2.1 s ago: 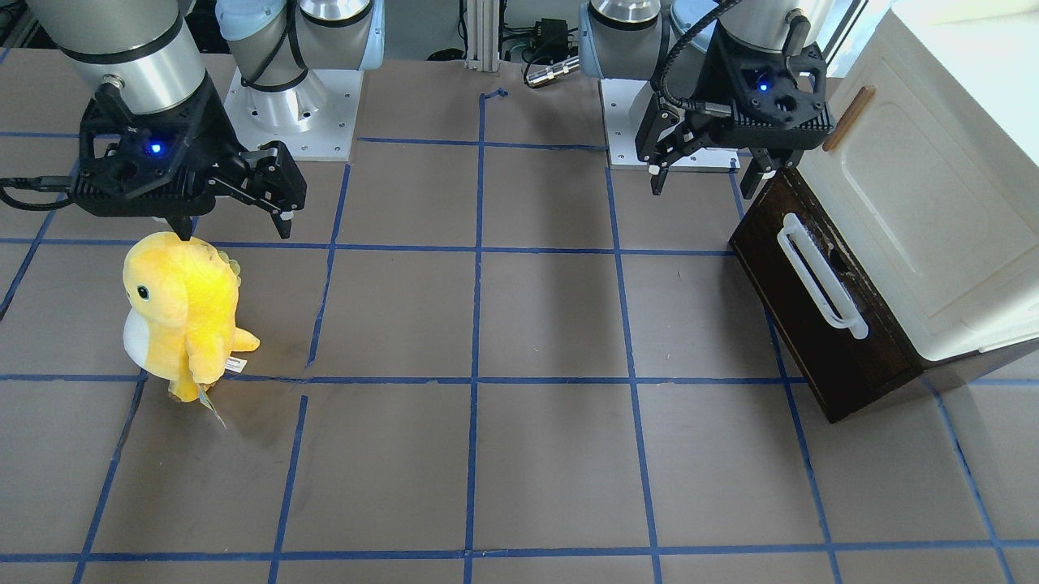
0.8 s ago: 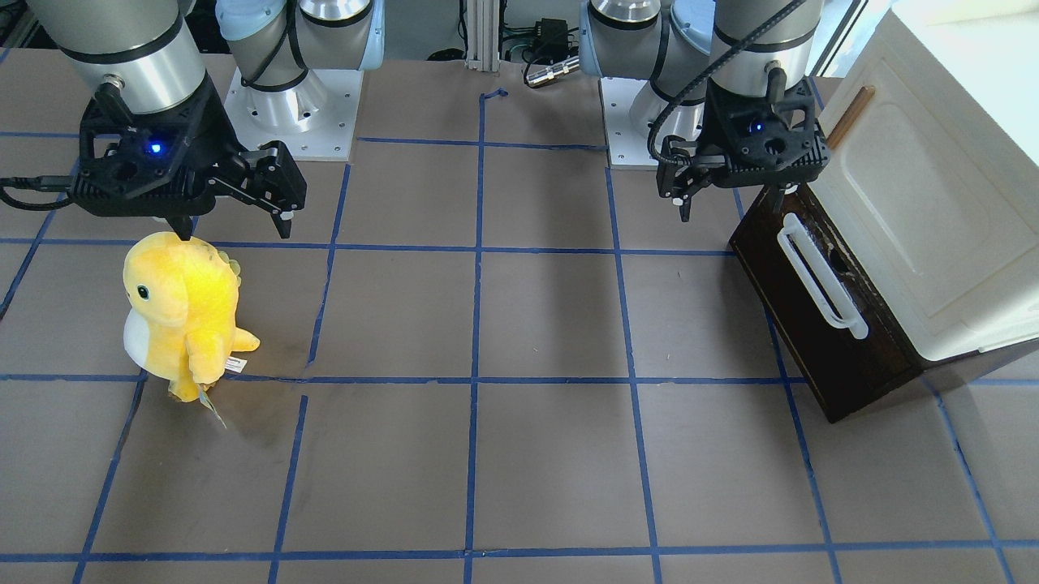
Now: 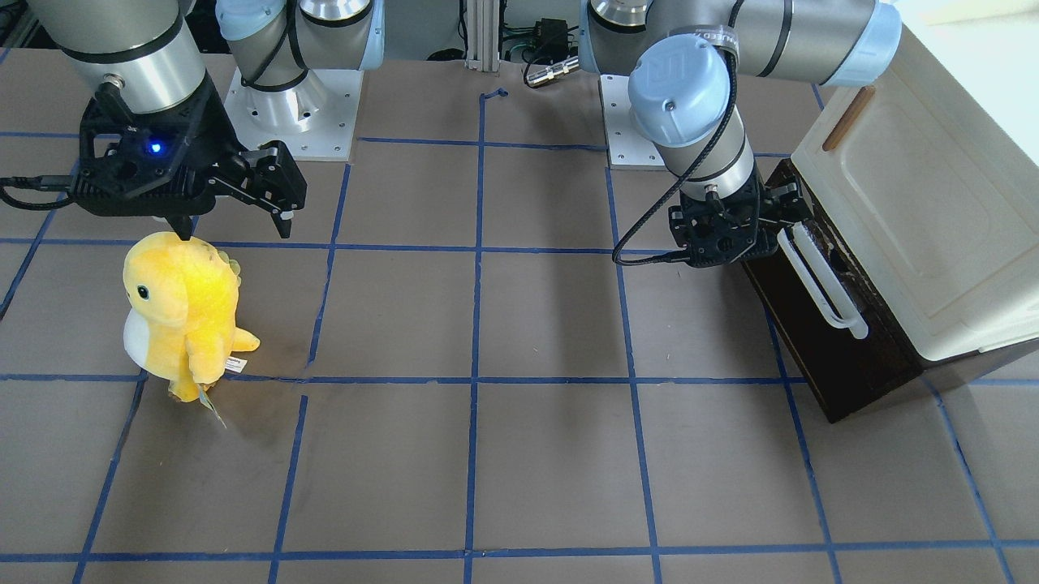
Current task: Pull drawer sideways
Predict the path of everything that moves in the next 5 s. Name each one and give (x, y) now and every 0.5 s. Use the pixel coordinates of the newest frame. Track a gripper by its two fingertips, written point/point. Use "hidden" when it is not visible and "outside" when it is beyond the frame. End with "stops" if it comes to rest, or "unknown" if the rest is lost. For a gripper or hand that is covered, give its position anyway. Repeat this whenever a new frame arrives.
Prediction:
robot's left gripper: (793, 227)/(718, 241) (838, 238)/(768, 252) (851, 263)/(790, 274) (852, 283)/(798, 288) (861, 288)/(807, 290) (869, 293)/(818, 293) (871, 293)/(823, 293) (866, 290)/(822, 291) (862, 285)/(819, 286) (860, 281)/(817, 282) (854, 279)/(821, 281)

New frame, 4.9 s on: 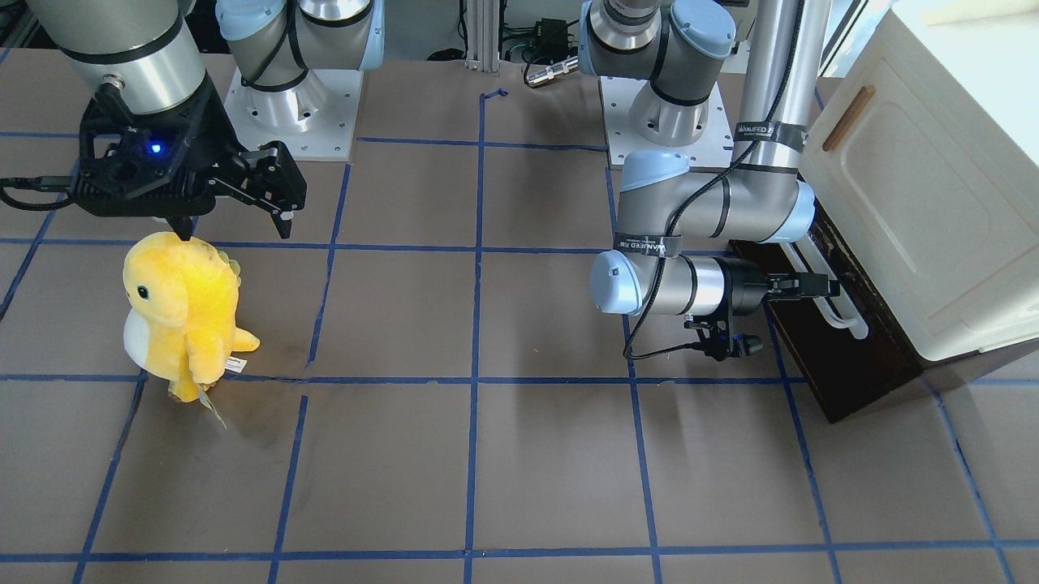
dark brown drawer with white handle: (885, 279) (885, 279) (885, 279) (885, 279) (885, 279) (885, 279) (874, 281) (858, 284) (842, 287) (827, 290) (822, 291)
robot's left gripper: (855, 280)/(819, 281) (852, 278)/(824, 279) (851, 276)/(825, 277) (850, 276)/(828, 278) (848, 276)/(829, 277) (847, 276)/(831, 277) (845, 279)/(830, 280) (827, 288)/(812, 288) (795, 291)/(781, 291) (773, 296)/(759, 296) (770, 297)/(756, 297)

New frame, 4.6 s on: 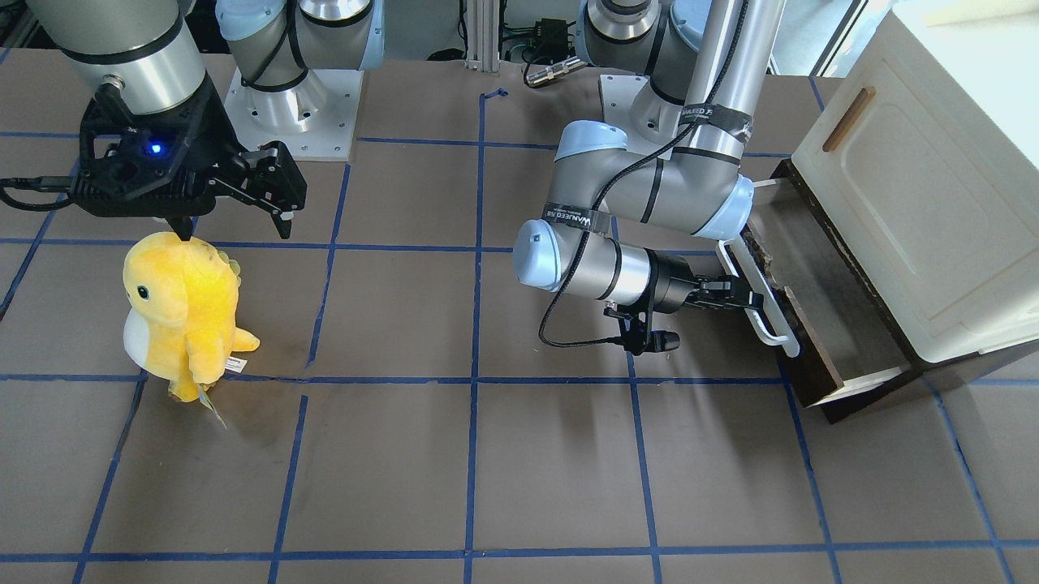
robot's left gripper: (772, 297)/(758, 297) (770, 297)/(756, 297) (772, 297)/(743, 297) (767, 296)/(720, 296) (720, 286)/(652, 285) (718, 237)/(631, 238) (760, 193)/(668, 197) (760, 182)/(668, 182) (774, 171)/(681, 166) (790, 172)/(697, 166) (785, 173)/(693, 167)

